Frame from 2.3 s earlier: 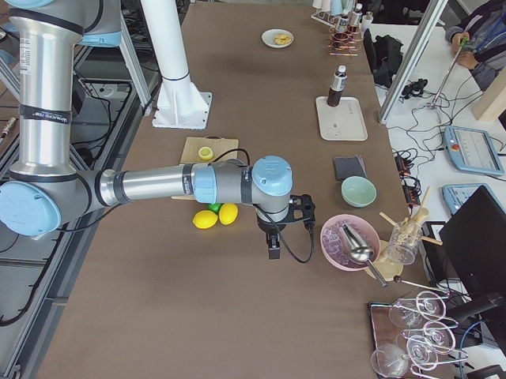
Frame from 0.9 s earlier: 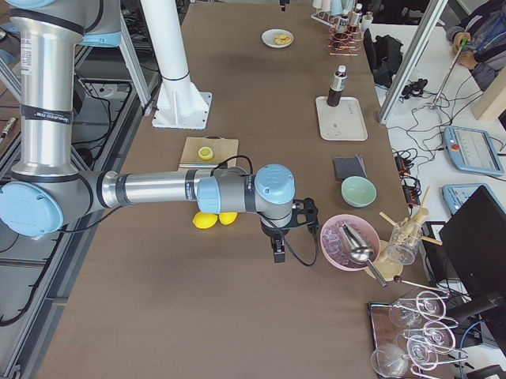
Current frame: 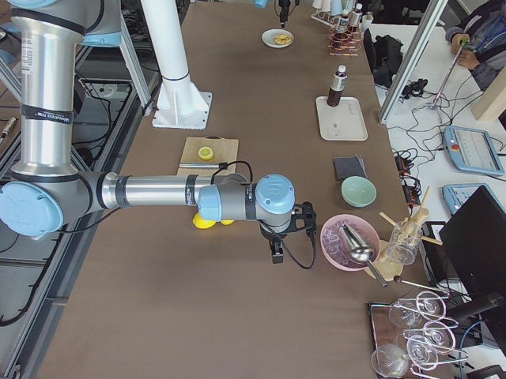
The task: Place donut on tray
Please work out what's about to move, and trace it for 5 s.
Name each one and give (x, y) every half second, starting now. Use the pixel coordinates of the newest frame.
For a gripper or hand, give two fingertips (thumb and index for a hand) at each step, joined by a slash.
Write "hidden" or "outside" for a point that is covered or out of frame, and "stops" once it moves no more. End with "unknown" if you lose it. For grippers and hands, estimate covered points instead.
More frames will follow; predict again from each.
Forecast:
white plate: (277, 38) (277, 38) (277, 38) (279, 39) (281, 40) (283, 42) (293, 51) (299, 62) (293, 74) (286, 86) (283, 96)
golden donut: (282, 39) (282, 39) (282, 39) (284, 40) (286, 41) (288, 42) (298, 51) (304, 62) (298, 74) (293, 86) (290, 96)
hand on the right: (463, 51)/(457, 54) (471, 45)/(466, 50) (480, 39)/(474, 44) (479, 39)/(473, 44) (471, 44)/(466, 47) (464, 48)/(459, 51) stops
robot's left gripper: (287, 12)/(284, 19) (286, 15)/(283, 21) (285, 17)/(282, 22) (284, 19)/(281, 24) (283, 22)/(282, 23) (285, 24)/(285, 25) (296, 26)/(296, 26) (297, 50)/(297, 50) (291, 64)/(291, 65) (284, 78)/(284, 79) (280, 83)/(280, 83)
robot's right gripper: (273, 228)/(276, 256) (273, 228)/(276, 256) (272, 228)/(276, 256) (272, 227)/(276, 255) (273, 226)/(277, 254) (273, 225)/(277, 253) (274, 224)/(278, 252) (275, 224)/(279, 252) (288, 209)/(290, 236) (303, 168)/(302, 191) (296, 134)/(293, 155)

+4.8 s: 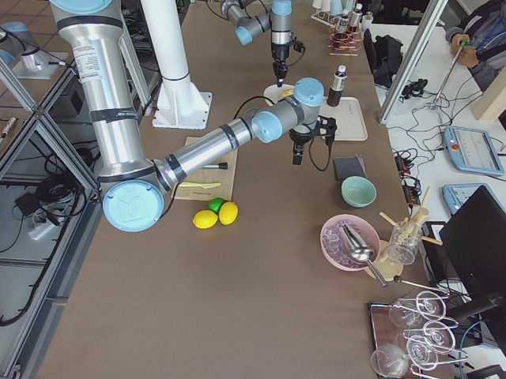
white plate: (282, 95) (286, 99) (289, 102) (288, 103) (288, 103) (288, 103) (289, 104) (304, 109) (321, 113) (341, 118) (348, 119)
golden donut: (289, 95) (292, 99) (295, 102) (294, 103) (294, 103) (293, 103) (295, 104) (310, 109) (327, 114) (347, 118) (354, 120)
robot's left gripper: (280, 83)/(281, 83) (280, 83)/(280, 84) (280, 84)/(281, 84) (280, 83)/(280, 83) (280, 83)/(280, 83) (279, 83)/(281, 84) (278, 78)/(283, 83) (274, 69)/(280, 74) (273, 66)/(279, 71) stops
robot's right gripper: (299, 143)/(297, 164) (291, 116)/(288, 135) (285, 104)/(282, 121) (283, 108)/(281, 120) (282, 113)/(281, 117) (282, 114)/(281, 114) (282, 114)/(282, 115) (293, 120)/(292, 120) (317, 123)/(317, 123) (332, 126)/(332, 127) (335, 126)/(335, 126)

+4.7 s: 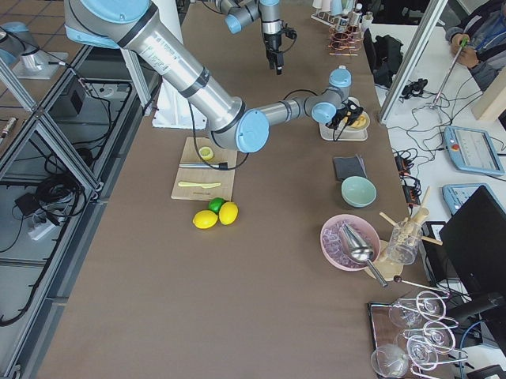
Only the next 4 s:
robot's left gripper: (274, 65)/(280, 71) (273, 64)/(280, 70) (273, 64)/(279, 69) (276, 56)/(280, 63) (284, 36)/(282, 45) (291, 12)/(286, 20) outside/(285, 3) outside/(280, 1) outside
robot's right gripper: (335, 128)/(335, 128) (334, 125)/(334, 125) (337, 121)/(330, 128) (335, 113)/(327, 126) (332, 130)/(328, 147) (328, 171)/(329, 193) (318, 207)/(322, 233) (312, 219)/(317, 246) (308, 217)/(315, 243)

